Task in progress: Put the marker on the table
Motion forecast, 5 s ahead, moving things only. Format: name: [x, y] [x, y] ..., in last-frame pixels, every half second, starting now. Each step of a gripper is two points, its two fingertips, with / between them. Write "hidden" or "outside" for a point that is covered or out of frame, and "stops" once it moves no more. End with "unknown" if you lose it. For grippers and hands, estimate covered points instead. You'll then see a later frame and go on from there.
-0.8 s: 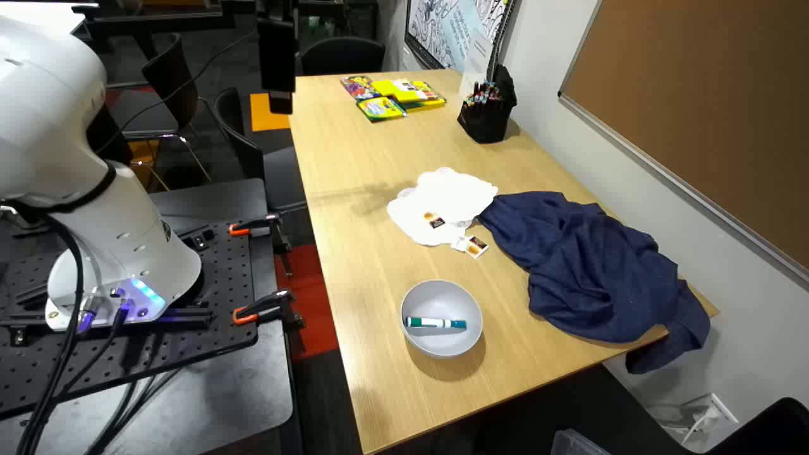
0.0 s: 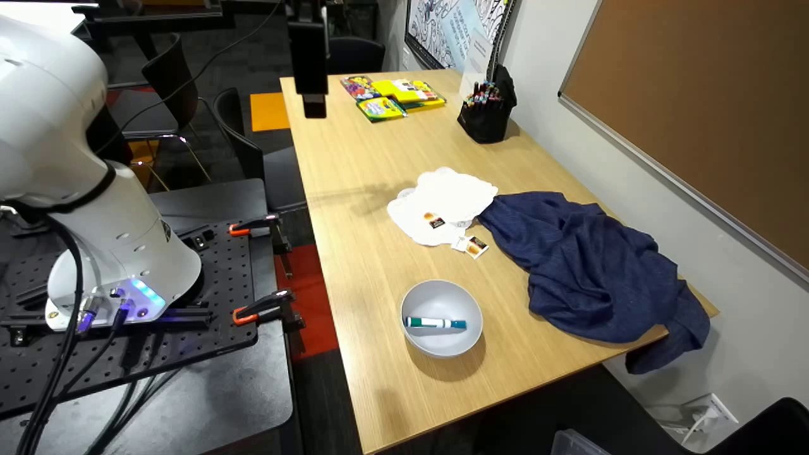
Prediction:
gripper: [321, 115]/[316, 65] [420, 176]/[407, 130] [465, 247]/[449, 205] [447, 292]/[437, 249] [450, 307]/[440, 263] [446, 309]/[437, 267] [450, 317]/[439, 278] [450, 335]/[441, 296] [450, 347]/[441, 308] [448, 337]/[442, 312] [447, 321]/[445, 313]

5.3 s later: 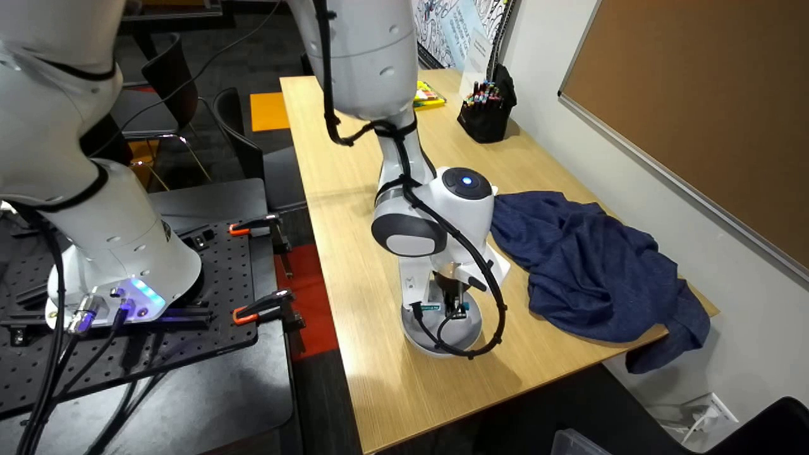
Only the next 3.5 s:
green and white marker: [439, 306] [450, 275] [456, 265] [461, 260] [465, 255] [462, 267] stops
gripper: [450, 316]/[448, 308] [462, 287]/[460, 280] [479, 250]/[477, 243] [478, 252]/[479, 245] [475, 267]/[475, 261] [475, 272]/[475, 261] [477, 269]/[476, 244] [472, 251]/[468, 225]

